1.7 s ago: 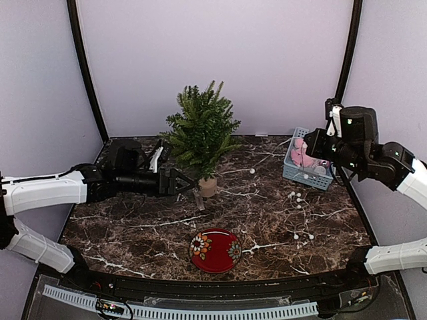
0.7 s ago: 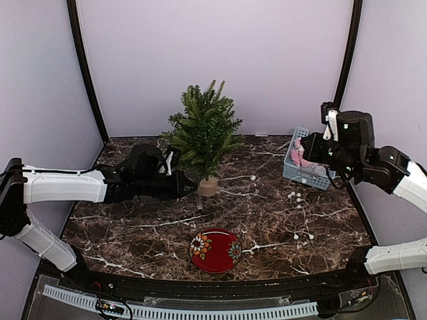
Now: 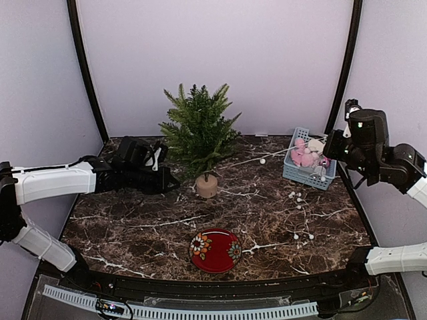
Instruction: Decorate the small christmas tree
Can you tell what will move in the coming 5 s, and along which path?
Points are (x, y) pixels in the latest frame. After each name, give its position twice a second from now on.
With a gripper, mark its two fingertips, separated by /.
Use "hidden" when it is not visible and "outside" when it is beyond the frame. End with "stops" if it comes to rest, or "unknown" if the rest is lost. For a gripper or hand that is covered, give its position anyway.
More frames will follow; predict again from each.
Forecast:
white globe string lights: (284, 180) (280, 175) (276, 170) (278, 171) (272, 179) (263, 188) (260, 191) stops
robot's left gripper: (178, 184)/(178, 184) (175, 183)/(175, 183) (174, 183)/(174, 183) (174, 182)/(174, 182) (171, 182)/(172, 182) (166, 167)/(167, 167) (149, 156)/(162, 159) (162, 159)/(177, 157) (210, 180)/(228, 173) (211, 173)/(229, 164) (207, 166)/(219, 160)
robot's right gripper: (330, 137)/(330, 137) (317, 121)/(317, 121) (302, 107)/(302, 107) (311, 110)/(311, 110) (300, 111)/(300, 111) (283, 150)/(283, 150) (274, 163)/(274, 163) (272, 165)/(272, 165) (273, 167)/(273, 167) (271, 169)/(271, 169) (271, 170)/(271, 170)

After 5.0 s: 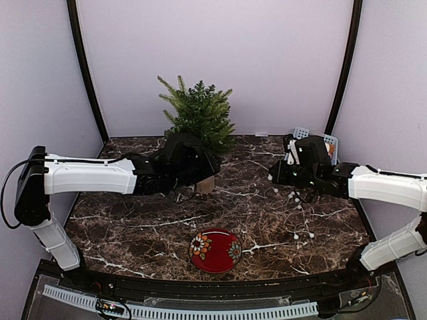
white globe string lights: (260, 192) (261, 191) (263, 190) (262, 196) (262, 198) (262, 198) (262, 198) (263, 198) (267, 197) (267, 191) (264, 184)
robot's left gripper: (207, 166)/(219, 160) (208, 167)/(209, 166) (190, 169)/(191, 168) (187, 167)/(188, 167) (188, 168)/(189, 168) (187, 168)/(188, 168) (187, 169)/(187, 169) (183, 168)/(184, 168) (176, 167)/(176, 167) stops
robot's right gripper: (271, 170)/(271, 170) (277, 166)/(277, 166) (285, 159)/(285, 159) (302, 156)/(302, 156) (259, 183)/(270, 182) (243, 192)/(254, 191) (237, 191)/(246, 190) (249, 193)/(249, 193) (277, 186)/(277, 186) (284, 156)/(284, 156) (268, 128)/(268, 128)

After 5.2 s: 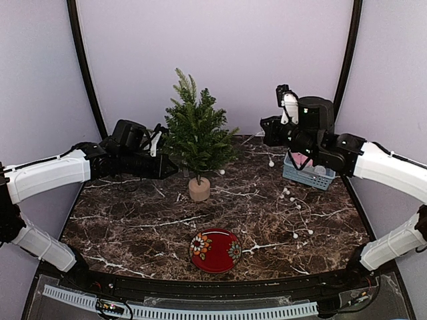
white globe string lights: (262, 181) (255, 182) (251, 189) (249, 194) (249, 195) (250, 196) (254, 193) (264, 178) (260, 178) (253, 183) (250, 185)
robot's left gripper: (176, 170)/(176, 170) (175, 170)/(176, 170) (170, 166)/(170, 167) (165, 159)/(166, 159) (149, 153)/(163, 157) (132, 156)/(149, 158) (128, 135)/(143, 137) (204, 82)/(222, 95) (259, 119)/(274, 135) (274, 119)/(283, 131) (280, 125)/(281, 125)
robot's right gripper: (262, 122)/(262, 122) (249, 123)/(250, 123) (239, 155)/(239, 155) (224, 180)/(224, 180) (245, 163)/(264, 165) (279, 193)/(301, 194) (290, 187)/(291, 187) (300, 125)/(300, 125) (286, 118)/(286, 118) (283, 120)/(283, 120) (288, 139)/(294, 137)

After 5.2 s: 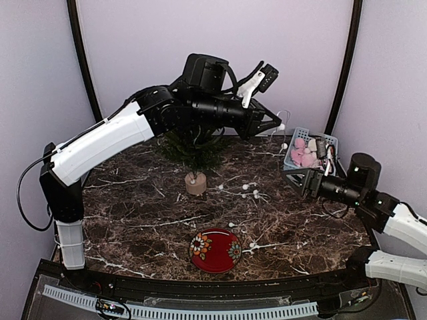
white globe string lights: (248, 185) (249, 184) (250, 180) (252, 172) (254, 165) (261, 171) (256, 176) (253, 186) (253, 187) (257, 185) (289, 164)
robot's left gripper: (279, 123)/(280, 123) (278, 123)/(278, 123) (264, 91)/(264, 92) (258, 55)/(258, 55) (266, 90)/(266, 91) (261, 113)/(262, 114) (284, 127)/(284, 128) (287, 138)/(288, 139) (289, 139)/(290, 139) (288, 137)/(292, 143) (270, 130)/(285, 152)
robot's right gripper: (282, 174)/(292, 173) (264, 175)/(272, 176) (310, 126)/(310, 126) (314, 97)/(314, 97) (277, 153)/(277, 153) (298, 127)/(298, 127) (300, 176)/(319, 183) (289, 179)/(299, 181) (274, 185)/(285, 183) (279, 158)/(281, 158) (319, 89)/(322, 90)

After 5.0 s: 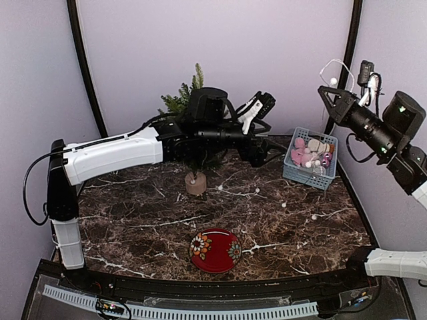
white globe string lights: (292, 163) (292, 161) (294, 159) (292, 159) (295, 162) (298, 165) (274, 146) (263, 159) (258, 174) (250, 176) (242, 177)
robot's left gripper: (270, 130)/(285, 153) (286, 162)/(295, 183) (294, 190)/(298, 201) (298, 185)/(302, 192) (290, 199)/(290, 200) (292, 186)/(292, 187) (279, 92)/(280, 92) (277, 100)/(278, 100) (278, 116)/(279, 116) stops
robot's right gripper: (320, 88)/(322, 89) (324, 75)/(326, 77) (319, 73)/(321, 74) (321, 71)/(323, 73) (338, 72)/(341, 74) (344, 80)/(348, 82) (312, 90)/(315, 92) (300, 137)/(307, 141) (297, 160)/(313, 164) (260, 181)/(272, 178) (211, 199)/(226, 195)

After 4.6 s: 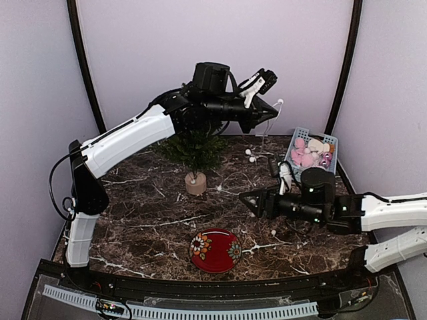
small green Christmas tree: (193, 131) (193, 131) (192, 131) (191, 133) (190, 139) (193, 151) (193, 152) stops
white globe string lights: (248, 177) (242, 177) (244, 177) (244, 177) (244, 180) (245, 187) (244, 190) (242, 197) (242, 198) (242, 195) (244, 185)
robot's left gripper: (277, 115)/(277, 115) (278, 117)/(278, 117) (279, 118)/(280, 118) (278, 120)/(279, 120) (278, 121)/(278, 121) (277, 124)/(277, 124) (274, 130)/(274, 130) (271, 145)/(271, 146) (268, 146)/(268, 146) (267, 140)/(267, 140) (272, 112)/(273, 113)
robot's right gripper: (241, 196)/(254, 192) (203, 184)/(220, 181) (199, 168)/(215, 164) (201, 160)/(201, 160) (207, 166)/(207, 166) (209, 181)/(209, 180) (208, 185)/(215, 181) (209, 192)/(218, 186) (210, 198)/(225, 188) (231, 204)/(249, 192) (267, 190)/(286, 184)

